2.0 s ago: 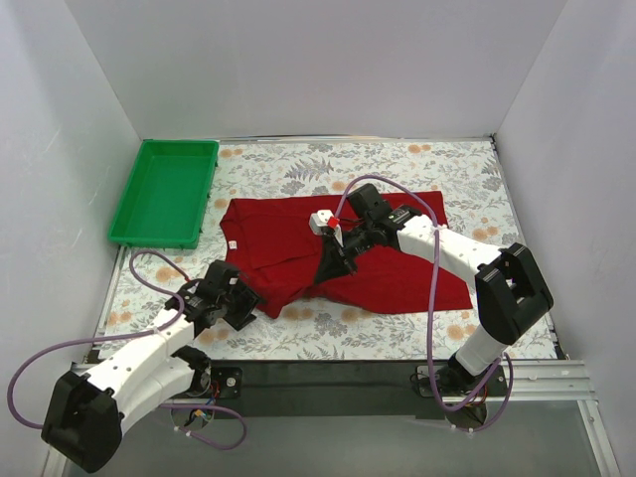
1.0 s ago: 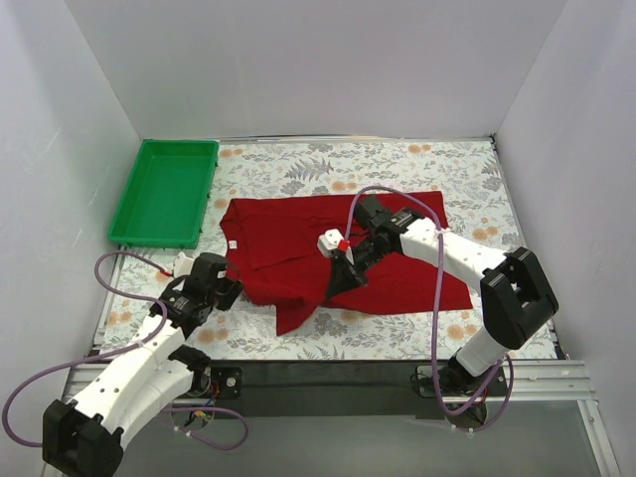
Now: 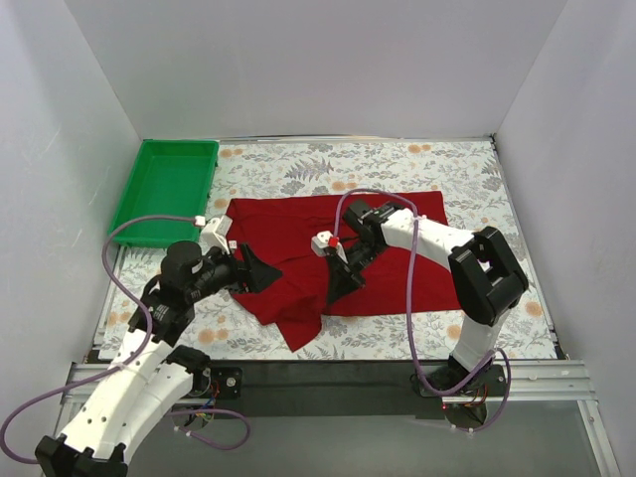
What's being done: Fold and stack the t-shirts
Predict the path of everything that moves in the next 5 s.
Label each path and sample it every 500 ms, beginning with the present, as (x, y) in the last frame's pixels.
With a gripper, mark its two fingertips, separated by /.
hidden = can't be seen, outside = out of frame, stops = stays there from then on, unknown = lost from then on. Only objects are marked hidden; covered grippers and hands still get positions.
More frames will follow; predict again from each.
robot's left gripper: (262, 269)/(281, 271) (289, 295)/(294, 317) (297, 335)/(296, 353) (302, 339)/(302, 359) (305, 342)/(305, 356) (312, 341)/(312, 345) (299, 328)/(300, 332) (285, 316)/(285, 320) (280, 312)/(281, 317) stops
robot's right gripper: (327, 303)/(326, 301) (325, 282)/(324, 281) (321, 277)/(320, 276) (321, 277)/(320, 276) (322, 275)/(322, 274) (322, 275)/(322, 274) (329, 283)/(327, 277) (385, 284)/(381, 263) (451, 303)/(450, 286) (469, 314)/(466, 298) (464, 321)/(462, 307)

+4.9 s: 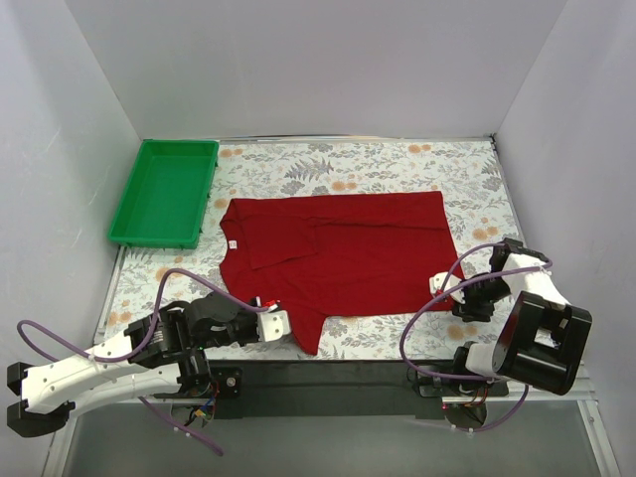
red t-shirt: (339, 257) (339, 257) (339, 257) (338, 257) (339, 256) (338, 253) (339, 248) (340, 244) (339, 242) stops
robot's left gripper: (278, 314)/(278, 318) (278, 314)/(279, 318) (278, 313)/(279, 317) (279, 311)/(280, 315) (279, 299)/(281, 303) (274, 283)/(277, 286) (266, 257)/(269, 260) (258, 236)/(261, 238) (246, 226)/(249, 227) (253, 216)/(256, 218) (265, 208)/(267, 210)
robot's right gripper: (464, 321)/(462, 307) (462, 314)/(461, 307) (460, 308)/(460, 306) (454, 307)/(454, 306) (457, 287)/(457, 285) (456, 270)/(456, 268) (453, 265)/(454, 264) (455, 257)/(455, 256) (454, 250)/(455, 248) (454, 246)/(454, 245) (454, 244)/(455, 243)

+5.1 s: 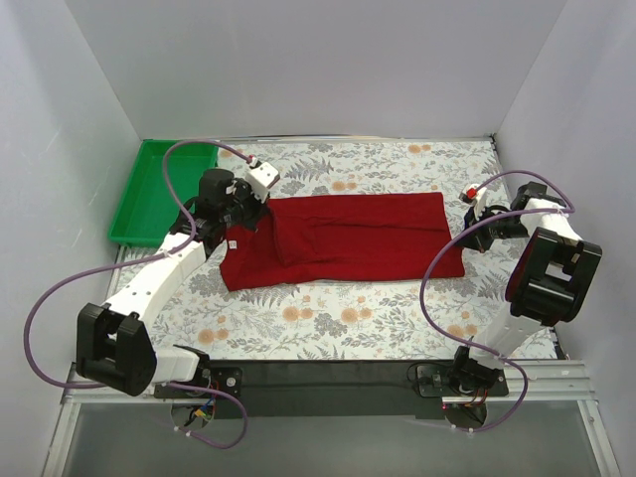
robot's left gripper: (267, 207)/(270, 210) (269, 199)/(272, 202) (264, 190)/(267, 192) (264, 189)/(267, 192) (261, 191)/(264, 193) (259, 188)/(262, 191) (264, 185)/(267, 187) (268, 178)/(271, 180) (271, 175)/(273, 178) (269, 181)/(271, 183) (268, 188)/(271, 190)
robot's right gripper: (454, 244)/(455, 242) (455, 241)/(456, 240) (452, 235)/(453, 234) (449, 231)/(450, 230) (445, 228)/(446, 227) (444, 229)/(445, 228) (445, 228)/(446, 227) (445, 228)/(446, 227) (445, 228)/(446, 227) (445, 228)/(447, 226) (445, 215)/(454, 207)

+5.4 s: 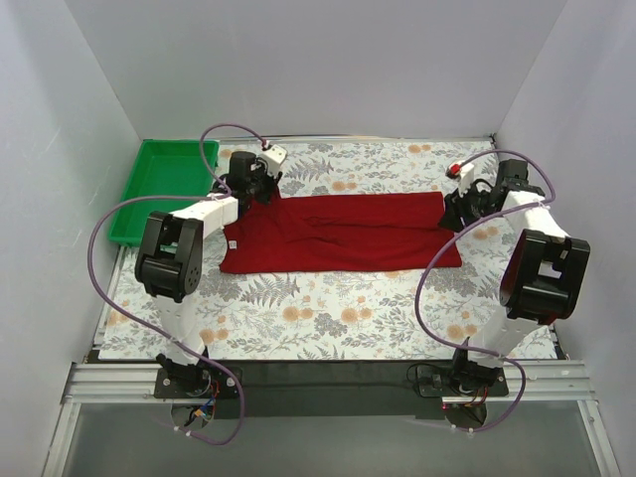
robot's left gripper: (265, 185)/(273, 190) (223, 177)/(257, 179) (210, 247)/(241, 240) (205, 243)/(237, 236) (204, 243)/(237, 236) (205, 243)/(237, 236) (214, 247)/(246, 241) (229, 249)/(251, 244) (231, 250)/(249, 247) (235, 255)/(244, 253) (235, 249)/(238, 249)
robot's right gripper: (437, 223)/(446, 214) (351, 245)/(351, 227) (289, 244)/(292, 226) (292, 238)/(294, 230) (293, 230)/(294, 228) (308, 206)/(312, 201) (328, 200)/(338, 190) (406, 234)/(417, 222) (432, 242)/(444, 233) (433, 243)/(444, 234) (446, 245)/(459, 238)

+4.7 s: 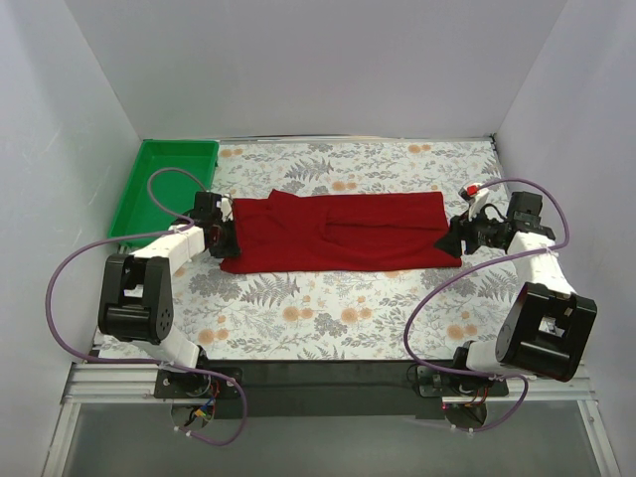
robot's left gripper: (237, 255)/(241, 254) (235, 250)/(239, 249) (238, 254)/(241, 253) (238, 254)/(241, 253) (230, 248)/(233, 248) (227, 252)/(230, 251) (226, 258)/(230, 258) (225, 260)/(228, 260) (226, 265)/(230, 265) (230, 272)/(233, 272) (212, 266)/(238, 265)
robot's right gripper: (434, 243)/(446, 234) (450, 250)/(464, 245) (451, 253)/(461, 251) (454, 252)/(457, 252) (461, 249)/(462, 248) (466, 256)/(467, 255) (465, 265)/(466, 265) (465, 268)/(467, 267) (465, 274)/(466, 273) (466, 277)/(467, 276) (466, 276)/(476, 271)

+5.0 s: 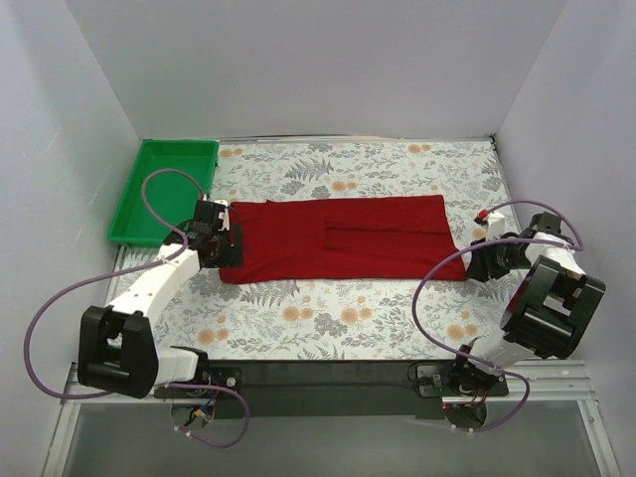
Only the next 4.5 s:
robot's left gripper: (210, 263)/(237, 262) (226, 244)/(252, 239) (241, 268)/(257, 252) (242, 286)/(248, 269) (231, 274)/(242, 258) (237, 241)/(254, 234) (228, 247)/(247, 245) (223, 254)/(243, 255) (233, 217)/(247, 213) (232, 217)/(244, 213)
robot's right gripper: (466, 274)/(477, 269) (442, 241)/(451, 233) (410, 225)/(416, 215) (403, 232)/(409, 221) (405, 231)/(411, 220) (407, 238)/(414, 228) (433, 259)/(441, 252) (446, 267)/(455, 261) (444, 232)/(453, 226) (439, 222)/(448, 216)

